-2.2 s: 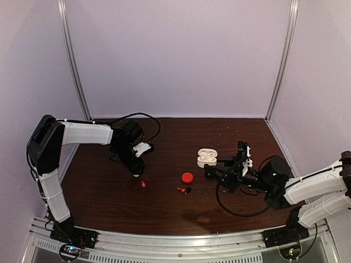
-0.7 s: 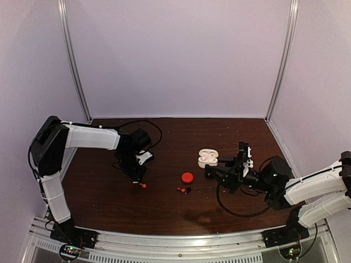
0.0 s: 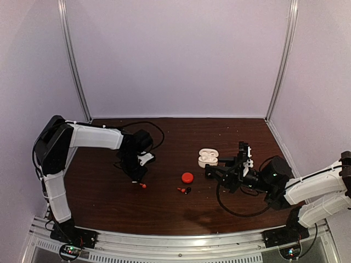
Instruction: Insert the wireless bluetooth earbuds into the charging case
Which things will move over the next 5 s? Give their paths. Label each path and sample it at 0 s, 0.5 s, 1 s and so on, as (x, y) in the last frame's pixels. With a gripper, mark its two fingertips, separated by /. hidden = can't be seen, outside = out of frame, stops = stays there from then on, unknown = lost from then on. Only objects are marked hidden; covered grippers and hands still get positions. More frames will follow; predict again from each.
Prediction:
white charging case: (208, 159) (206, 157) (203, 153) (198, 146) (195, 143) (196, 142) (197, 140) (198, 140) stops
white earbud: (136, 181) (143, 163) (156, 125) (176, 122) (191, 130) (199, 137) (202, 137) stops
robot's left gripper: (137, 179)/(139, 181) (142, 160)/(145, 162) (154, 122)/(156, 125) (176, 119)/(179, 123) (191, 127)/(193, 132) (198, 136)/(200, 140) (201, 136)/(203, 140) (203, 134)/(205, 138) (203, 134)/(205, 137) (202, 134)/(205, 138) (200, 135)/(204, 141)
robot's right gripper: (206, 166)/(207, 161) (206, 165)/(207, 160) (201, 161)/(203, 156) (195, 155)/(197, 149) (191, 149)/(194, 144) (191, 148)/(195, 143) (191, 147)/(195, 142) (192, 146)/(196, 141) (194, 146)/(197, 141) stops

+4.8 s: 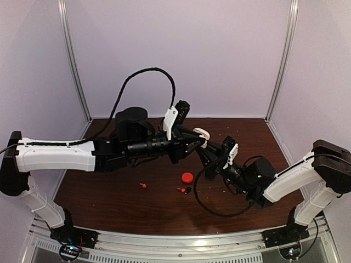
white charging case: (200, 139) (201, 139) (199, 142) (202, 144) (217, 140) (236, 136) (239, 137) (242, 139) stops
white earbud: (203, 138) (202, 139) (198, 145) (198, 184) (203, 226) (204, 228) (204, 228) (204, 228) (204, 226) stops
robot's left gripper: (200, 135)/(204, 140) (199, 135)/(205, 143) (191, 127)/(199, 136) (179, 118)/(190, 131) (167, 171)/(172, 182) (187, 211)/(187, 222) (201, 220)/(199, 231) (206, 221)/(203, 231) (202, 218)/(201, 223) (197, 199)/(197, 207) (204, 209)/(206, 222)
robot's right gripper: (195, 145)/(199, 141) (195, 145)/(199, 141) (194, 149)/(198, 144) (195, 153)/(198, 148) (216, 145)/(220, 142) (233, 141)/(237, 140) (239, 144)/(242, 143) stops

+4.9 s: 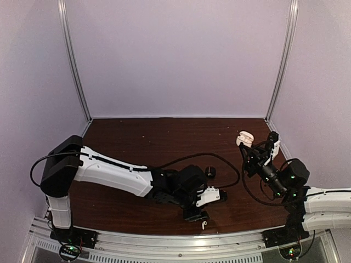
white earbud: (204, 225) (206, 222) (206, 215) (206, 212) (206, 213) hidden (203, 205) (204, 205) (192, 217) (180, 227) (174, 231)
robot's left gripper: (206, 206)/(208, 219) (204, 214)/(205, 226) (195, 195)/(198, 204) (199, 196)/(203, 208) (204, 202)/(209, 215) (197, 201)/(199, 206) (193, 203)/(194, 208) (200, 202)/(201, 206) (194, 204)/(194, 204) (162, 208)/(164, 215) (173, 216)/(170, 229)

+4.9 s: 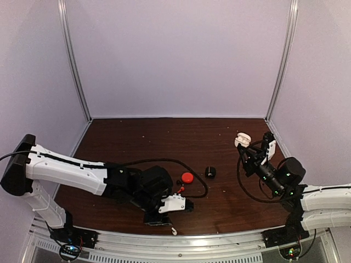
white charging case: (242, 141) (245, 139) (248, 139) (248, 140) (245, 141) (244, 142) (243, 142) (243, 142) (240, 142) (228, 141) (207, 143)
white earbud: (174, 231) hidden hidden hidden hidden hidden hidden (143, 200) (148, 189) (165, 153) (182, 135)
robot's left gripper: (172, 212)/(171, 224) (178, 226)/(173, 236) (176, 228)/(174, 232) (167, 204)/(167, 207) (165, 189)/(166, 191) (156, 195)/(158, 198) (146, 199)/(150, 204) (146, 197)/(148, 201) (150, 191)/(152, 193) (164, 141)/(166, 144) (184, 131)/(186, 136)
robot's right gripper: (239, 146)/(242, 144) (241, 144)/(245, 143) (244, 144)/(248, 142) (243, 145)/(247, 143) (241, 146)/(245, 145) (240, 148)/(243, 146) (239, 148)/(242, 146) (239, 147)/(242, 146) (238, 148)/(242, 146) (224, 146)/(227, 144) (203, 150)/(205, 145)

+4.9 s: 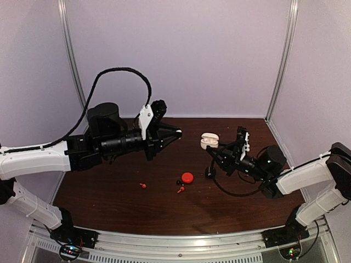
white charging case: (210, 142) (201, 148) (197, 152) (197, 152) (197, 151) (197, 151) (198, 150) (199, 147) (201, 144) stops
white earbud: (179, 133) (191, 141) (197, 146) (200, 147) (204, 145) (204, 144) (204, 144) (206, 144) (207, 141) (206, 141) (202, 141)
robot's left gripper: (179, 130)/(181, 134) (193, 142)/(194, 146) (197, 141)/(198, 146) (203, 145)/(204, 150) (204, 141)/(205, 146) (204, 142)/(205, 146) (204, 141)/(205, 146) (206, 141)/(207, 146) (206, 139)/(208, 143) (206, 138)/(208, 144) (203, 136)/(208, 145)
robot's right gripper: (207, 148)/(209, 144) (197, 155)/(198, 150) (195, 160)/(195, 155) (194, 159)/(195, 153) (195, 158)/(196, 153) (195, 158)/(196, 152) (195, 156)/(196, 151) (196, 154)/(197, 149) (198, 152)/(200, 147) stops

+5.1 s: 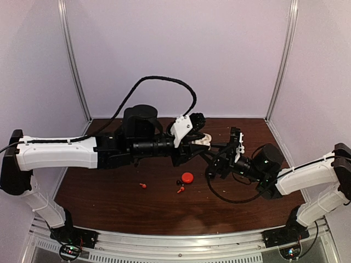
white charging case: (202, 143) (202, 144) (202, 148) (200, 155) (199, 158) (198, 143) (189, 136) (182, 142) stops
white earbud: (202, 141) (204, 143) (205, 148) hidden hidden hidden hidden hidden hidden hidden hidden
robot's left gripper: (203, 136)/(207, 147) (196, 135)/(202, 151) (187, 136)/(194, 162) (191, 145)/(194, 173) (196, 153)/(195, 178) (174, 131)/(186, 157) (154, 122)/(174, 136) (147, 126)/(167, 137) (141, 124)/(163, 134) (138, 124)/(160, 134) (145, 127)/(164, 141)
robot's right gripper: (199, 151)/(200, 146) (200, 150)/(201, 145) (200, 155)/(201, 150) (198, 162)/(199, 156) (197, 164)/(198, 158) (199, 146)/(200, 143) (186, 138)/(189, 137) (181, 147)/(184, 146) (182, 146)/(186, 146) (189, 144)/(198, 143) (202, 152)/(214, 144)

